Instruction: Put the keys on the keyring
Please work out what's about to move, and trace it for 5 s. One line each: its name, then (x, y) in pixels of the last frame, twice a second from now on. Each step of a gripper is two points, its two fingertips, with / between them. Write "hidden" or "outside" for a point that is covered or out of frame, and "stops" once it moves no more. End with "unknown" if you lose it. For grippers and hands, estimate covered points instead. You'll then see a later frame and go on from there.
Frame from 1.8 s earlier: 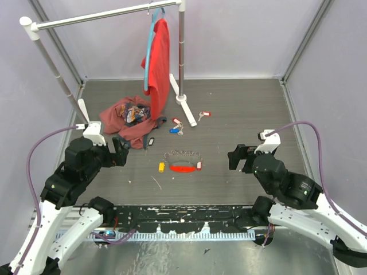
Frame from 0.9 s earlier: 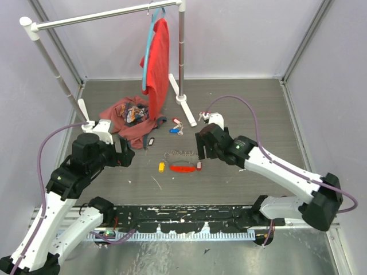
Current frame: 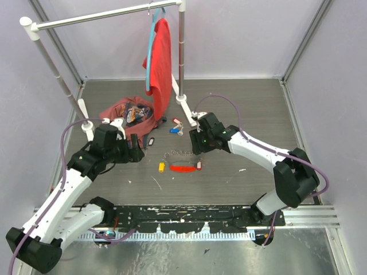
metal keyring holder with red handle: (182, 162) (182, 162) (182, 162) (182, 162) (182, 162) (182, 163) (182, 162) (180, 159) (182, 154) (186, 155) (186, 156)
robot's left gripper: (126, 154)/(143, 153) (117, 148)/(135, 149) (118, 148)/(136, 150) (118, 148)/(136, 150) (118, 148)/(136, 150) (118, 148)/(136, 150) (118, 148)/(136, 150) (121, 147)/(140, 151) (139, 141)/(153, 146) (162, 140)/(170, 148) (175, 140)/(180, 148)
robot's right gripper: (194, 152)/(203, 148) (165, 153)/(170, 147) (164, 156)/(168, 150) (164, 157)/(166, 154) (165, 159)/(167, 154) (166, 158)/(166, 157) (170, 153)/(170, 153) (173, 148)/(173, 148) (182, 144)/(182, 144) (190, 141)/(190, 141) (192, 144)/(192, 144)

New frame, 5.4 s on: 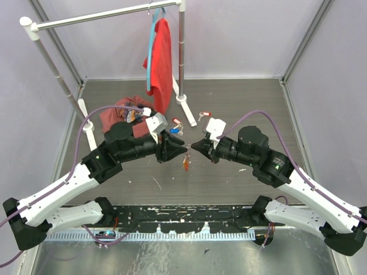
metal keyring holder with red handle: (186, 158) (192, 159) (191, 162) (190, 160) (189, 159) (182, 165) (181, 166) (179, 166) (177, 166) (180, 163) (190, 157)
robot's left gripper: (184, 143)/(187, 148) (188, 146)/(189, 148) (190, 147)/(190, 147) (186, 147)/(186, 147) (181, 147)/(181, 147) (181, 145)/(181, 145) (181, 146)/(181, 146) (181, 146)/(181, 146) (181, 146)/(181, 146) (182, 146)/(182, 146) (176, 139)/(178, 151)
robot's right gripper: (192, 145)/(192, 145) (192, 146)/(192, 146) (193, 147)/(193, 147) (201, 144)/(206, 134) (197, 147)/(200, 137) (188, 147)/(188, 141) (186, 148)/(186, 143) (183, 148)/(183, 144) (182, 147)/(182, 147) (184, 146)/(184, 146) (193, 137)/(193, 137)

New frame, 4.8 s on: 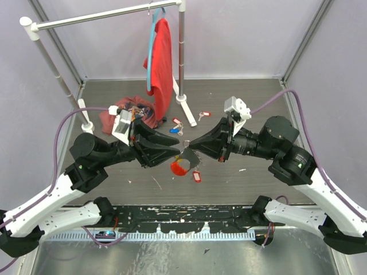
metal keyring holder with red handle: (186, 162) (194, 153) (196, 152) (195, 151) (193, 150) (190, 149) (188, 148) (188, 145) (189, 139) (189, 137) (190, 144)
robot's left gripper: (179, 141)/(180, 149) (179, 135)/(187, 154) (185, 142)/(190, 152) (188, 149)/(188, 149) (188, 149)/(188, 149) (184, 147)/(184, 147) (183, 148)/(183, 148) (181, 143)/(181, 143) (182, 138)/(182, 138) (183, 134)/(184, 135) (177, 132)/(183, 141)
robot's right gripper: (190, 143)/(190, 143) (198, 138)/(198, 138) (196, 137)/(196, 137) (197, 134)/(197, 134) (198, 133)/(198, 133) (197, 134)/(197, 134) (198, 135)/(198, 135) (194, 128)/(194, 128) (195, 122)/(195, 122) (196, 117)/(196, 117) (196, 124)/(196, 124)

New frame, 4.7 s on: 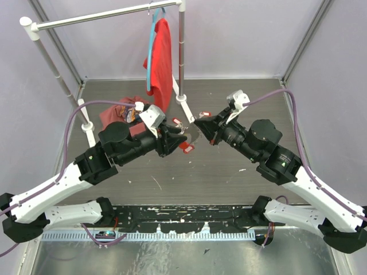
metal keyring holder with red handle: (189, 136) (190, 151) (190, 165) (190, 171) (190, 170) (191, 172) (188, 169) (186, 170) (184, 168) (181, 167) (186, 165)
robot's left gripper: (182, 130)/(187, 136) (175, 133)/(179, 141) (181, 144)/(182, 152) (188, 149)/(188, 156) (189, 149)/(190, 156) (191, 153)/(191, 155) (189, 153)/(189, 153) (181, 150)/(181, 150) (183, 149)/(183, 149) stops
robot's right gripper: (196, 120)/(196, 120) (195, 133)/(195, 133) (197, 149)/(197, 149) (194, 153)/(194, 153) (193, 154)/(193, 154) (192, 155)/(192, 155) (196, 158)/(197, 145) (193, 153)/(194, 139) (188, 153)/(188, 144) (186, 151)/(186, 146) (185, 150)/(185, 150)

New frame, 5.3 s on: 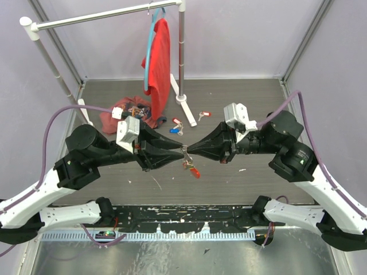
metal keyring holder with red handle: (190, 163) (189, 171) (193, 178) (194, 177) (193, 177) (195, 177) (194, 179) (190, 176) (185, 170) (180, 162) (181, 167)
robot's left gripper: (183, 146)/(184, 154) (179, 146)/(182, 158) (187, 158)/(188, 166) (187, 159)/(187, 166) (190, 157)/(190, 164) (193, 162)/(194, 167) (194, 164)/(194, 164) (196, 163)/(196, 163) (186, 157)/(186, 157) (179, 147)/(179, 147) (178, 156)/(178, 156)
robot's right gripper: (187, 149)/(187, 149) (193, 160)/(193, 160) (195, 166)/(195, 166) (197, 166)/(197, 166) (196, 165)/(196, 165) (197, 165)/(197, 165) (197, 165)/(197, 165) (198, 165)/(198, 155) (208, 147)/(217, 134) (205, 146)/(215, 135) (203, 143)/(212, 132)

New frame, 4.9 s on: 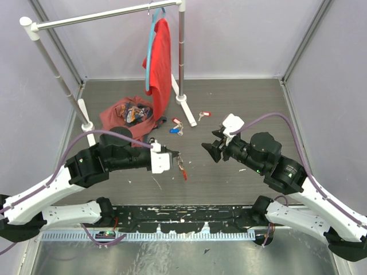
metal keyring holder with red handle: (182, 166) (175, 174) (174, 169) (167, 164) (166, 163) (164, 166) (166, 169) (166, 170) (166, 170) (167, 169) (169, 169)
silver key with red tag: (204, 115) (204, 115) (204, 115) (204, 115) (204, 115) (204, 115) (204, 115) (204, 116) (203, 116) (204, 116) (208, 108)
robot's left gripper: (179, 154)/(179, 154) (176, 163)/(176, 163) (175, 159)/(175, 159) (162, 153)/(162, 153) (159, 152)/(159, 152) (161, 156)/(161, 156) (163, 159)/(163, 159) (162, 159)/(162, 159) (162, 159)/(162, 159) (163, 158)/(163, 158) (167, 156)/(167, 156)
robot's right gripper: (202, 143)/(212, 132) (203, 142)/(213, 130) (198, 136)/(208, 127) (202, 120)/(212, 119) (202, 114)/(210, 114) (202, 110)/(207, 110) (201, 110)/(205, 110) (201, 112)/(204, 112) (202, 112)/(202, 112) (203, 113)/(203, 113) (209, 105)/(209, 105)

